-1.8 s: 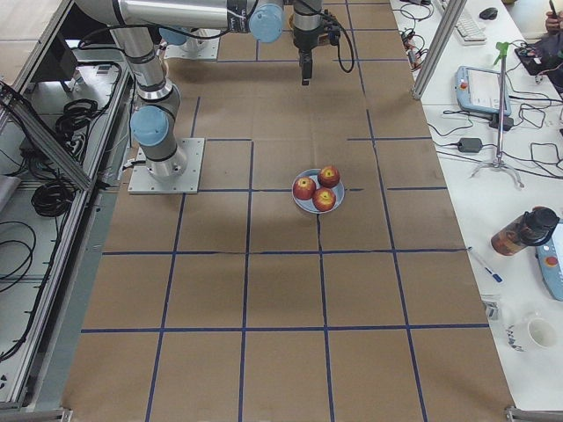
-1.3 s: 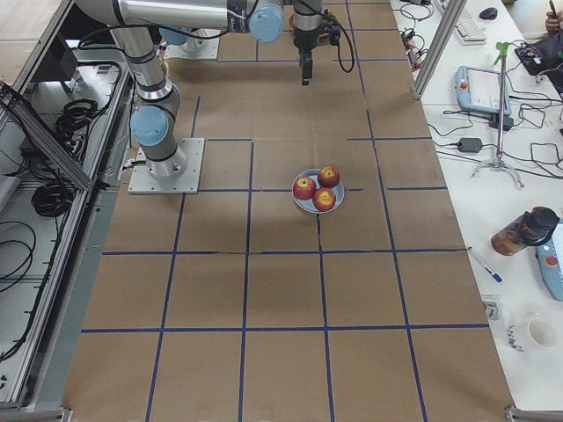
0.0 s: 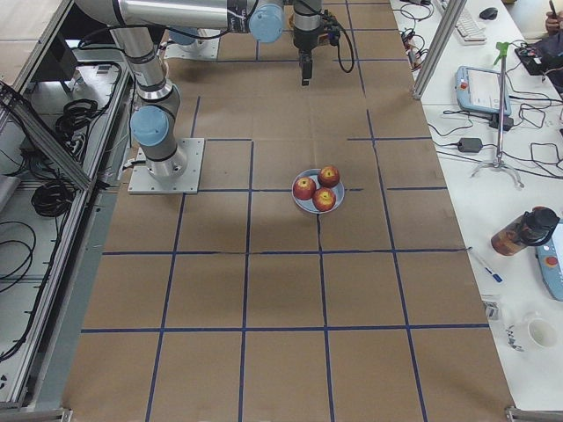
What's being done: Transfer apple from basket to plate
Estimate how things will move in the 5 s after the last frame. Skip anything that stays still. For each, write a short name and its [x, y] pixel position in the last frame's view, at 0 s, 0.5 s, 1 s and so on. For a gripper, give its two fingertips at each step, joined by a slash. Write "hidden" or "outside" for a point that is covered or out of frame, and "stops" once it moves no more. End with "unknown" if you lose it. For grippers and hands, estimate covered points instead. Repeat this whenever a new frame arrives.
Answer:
red-yellow apple: hidden hidden hidden hidden hidden hidden hidden [323, 74] [318, 84] [314, 89] [311, 92]
right gripper: outside outside outside [314, 26]/[314, 18] [314, 26]/[314, 18] [314, 25]/[314, 18] [318, 40]/[318, 33] [322, 72]/[322, 64] [318, 89]/[318, 80] [314, 95]/[314, 86] [311, 97]/[311, 88]

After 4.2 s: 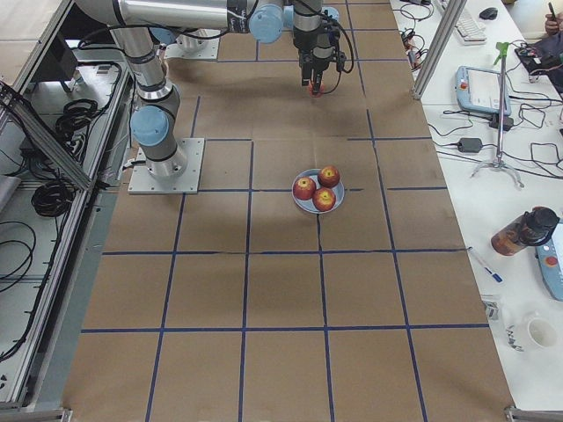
red-yellow apple: [316, 88] [313, 90] [311, 92] [311, 92] [311, 91] [311, 91] [311, 91] [311, 91] [312, 89] [314, 87] [315, 102]
left gripper: [305, 85]/[307, 78] [305, 85]/[307, 78] [305, 85]/[307, 78] [306, 82]/[308, 75] [307, 79]/[309, 72] [312, 75]/[313, 68] [313, 84]/[314, 76] [315, 94]/[314, 85] [316, 94]/[315, 86] [317, 92]/[315, 84] [319, 107]/[317, 99]

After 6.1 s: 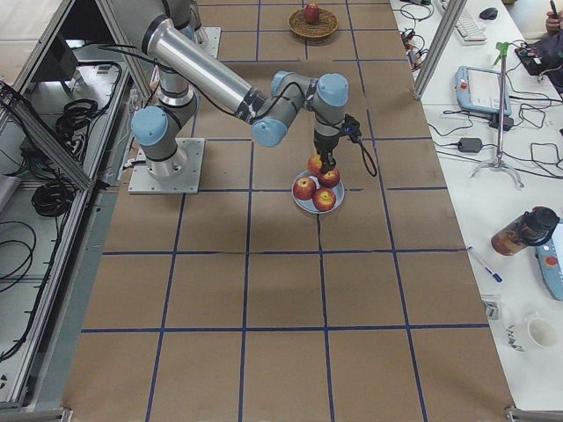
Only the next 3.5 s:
red-yellow apple: [318, 165] [318, 171] [319, 177] stops
left gripper: [325, 171]/[320, 162] [327, 177]/[321, 167] [329, 181]/[323, 170] [332, 159]/[332, 150] [333, 135]/[338, 128] [315, 101]/[320, 94] [310, 93]/[314, 86] [305, 85]/[308, 78]

